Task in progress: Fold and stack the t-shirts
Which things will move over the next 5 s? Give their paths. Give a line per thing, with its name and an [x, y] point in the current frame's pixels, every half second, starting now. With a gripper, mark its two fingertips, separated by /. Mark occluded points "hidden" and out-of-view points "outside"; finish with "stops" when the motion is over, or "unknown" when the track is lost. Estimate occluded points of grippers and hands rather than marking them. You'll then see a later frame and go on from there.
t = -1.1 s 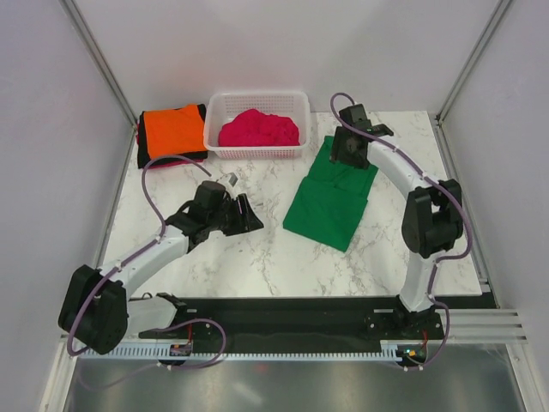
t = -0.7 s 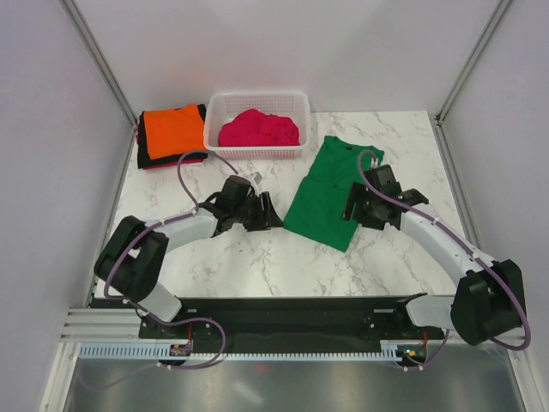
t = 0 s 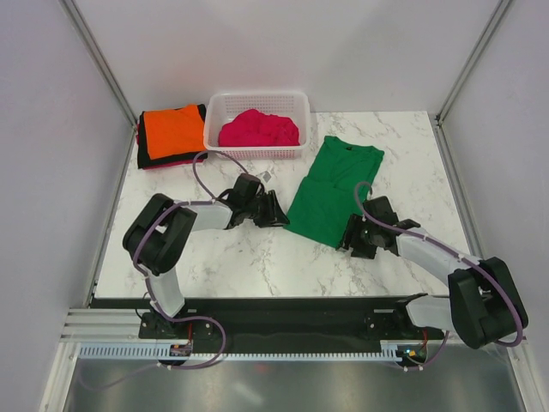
green t-shirt: [333, 193] [333, 193] [318, 206] [298, 232] [294, 233] [293, 220] [292, 211] [289, 197] stops
robot's left gripper: [283, 224]/[289, 222] [288, 223]/[289, 223] [284, 250]/[284, 250] [282, 295]/[282, 295] [277, 281]/[277, 281] [263, 238]/[263, 238] [255, 208]/[255, 208] [247, 192]/[250, 190] [232, 187]/[246, 180] [243, 203]/[255, 196] [263, 188]/[263, 187]
robot's right gripper: [337, 248]/[351, 254] [340, 248]/[342, 248] [344, 258]/[344, 258] [344, 282]/[344, 282] [345, 258]/[345, 258] [335, 213]/[335, 213] [322, 181]/[322, 181] [307, 167]/[309, 167] [317, 164]/[336, 169] [328, 201]/[351, 205] [328, 209]/[350, 212]

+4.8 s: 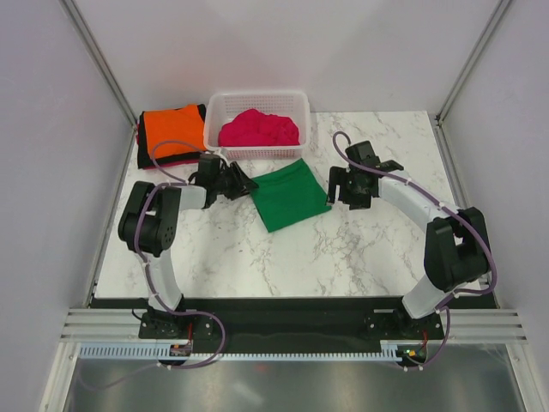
green t-shirt: [289, 197] [294, 197] [246, 199] [206, 174] [189, 131] [180, 108] [164, 121] [160, 124] stops
robot's left gripper: [251, 191]/[258, 187] [264, 189]/[264, 189] [223, 181]/[223, 181] [192, 155]/[192, 155] [173, 107]/[173, 107] [165, 79]/[165, 79] [134, 114]/[156, 106] [113, 82]/[139, 71] [185, 143]/[208, 133] [190, 213]/[213, 206] [188, 222]/[211, 218]
robot's right gripper: [327, 204]/[350, 207] [329, 217]/[351, 220] [328, 217]/[350, 220] [329, 222]/[350, 225] [330, 225]/[351, 228] [329, 228]/[350, 231] [326, 234]/[347, 238] [322, 232]/[343, 235] [320, 230]/[341, 233] [322, 235]/[343, 238] [332, 234]/[354, 238]

